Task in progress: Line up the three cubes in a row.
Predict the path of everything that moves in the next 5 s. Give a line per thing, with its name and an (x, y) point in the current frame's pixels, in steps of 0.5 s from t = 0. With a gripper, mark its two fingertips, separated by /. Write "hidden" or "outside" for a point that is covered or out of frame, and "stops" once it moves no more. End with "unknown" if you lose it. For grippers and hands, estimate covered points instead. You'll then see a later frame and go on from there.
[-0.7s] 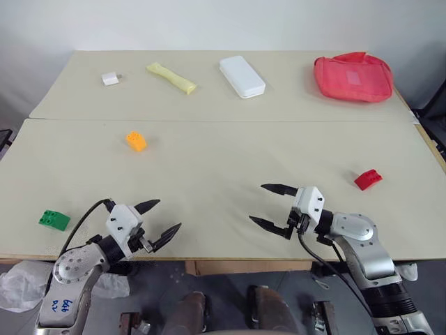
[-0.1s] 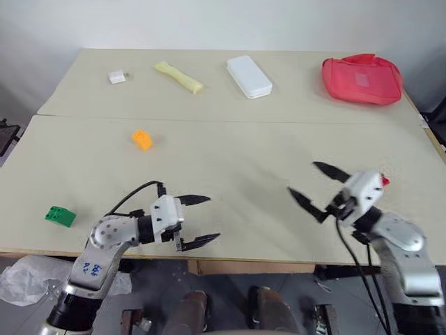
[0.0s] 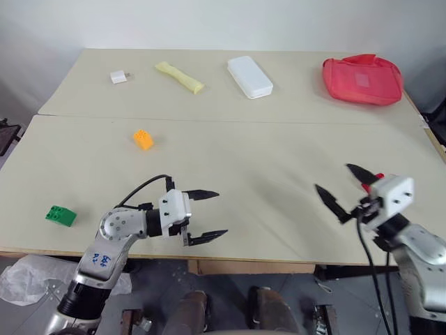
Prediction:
red cube: (376, 183) (373, 181) (372, 180) (370, 177) (316, 174) (248, 184) (247, 189) (249, 189) stops
green cube: (61, 216) (59, 218) (59, 220) (58, 220) (55, 222) (53, 223) (51, 224) (55, 222) (65, 212) (84, 196) (103, 179)
orange cube: (143, 140) (141, 140) (140, 141) (139, 141) (137, 142) (136, 142) (134, 142) (137, 142) (141, 140) stops
left gripper: (220, 194)/(229, 230) (225, 187)/(235, 222) (228, 182)/(239, 216) (222, 183)/(234, 216) (202, 187)/(217, 216) (170, 194)/(191, 216) (141, 201)/(169, 219) (72, 242)/(109, 244) (27, 269)/(66, 259) (60, 224)/(92, 223) (93, 178)/(118, 187)
right gripper: (346, 164)/(314, 184) (372, 160)/(340, 174) (388, 160)/(359, 169) (366, 172)/(350, 178) (310, 170)/(302, 180) (239, 179)/(240, 194) (236, 173)/(239, 197) (228, 167)/(233, 205) (222, 178)/(226, 221) (235, 176)/(236, 216) (248, 173)/(246, 212)

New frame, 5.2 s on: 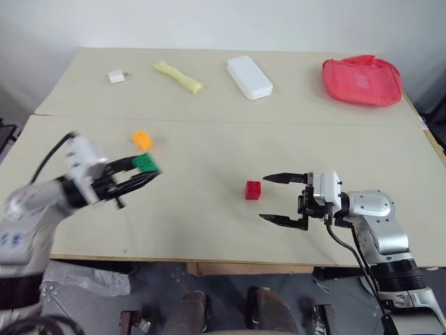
green cube: (146, 165) (203, 185) stops
orange cube: (142, 140) (133, 142) (138, 140) (137, 142) (143, 140) (140, 140) (144, 140) (151, 157) (159, 173) (167, 185) (162, 184)
left gripper: (141, 158)/(160, 172) (205, 177)/(210, 193) (205, 172)/(206, 196) (90, 180)/(119, 194) (68, 188)/(104, 188) (125, 142)/(154, 144) (134, 136)/(158, 132) (145, 151)/(161, 154) (157, 166)/(164, 175) (168, 176)/(169, 191) (160, 170)/(162, 195)
right gripper: (263, 178)/(259, 214) (273, 184)/(263, 220) (273, 177)/(261, 211) (252, 160)/(239, 196) (247, 154)/(234, 191) (251, 150)/(237, 186) (250, 153)/(236, 188) (260, 158)/(246, 194) (270, 162)/(257, 199) (277, 168)/(265, 204) (276, 167)/(264, 203)

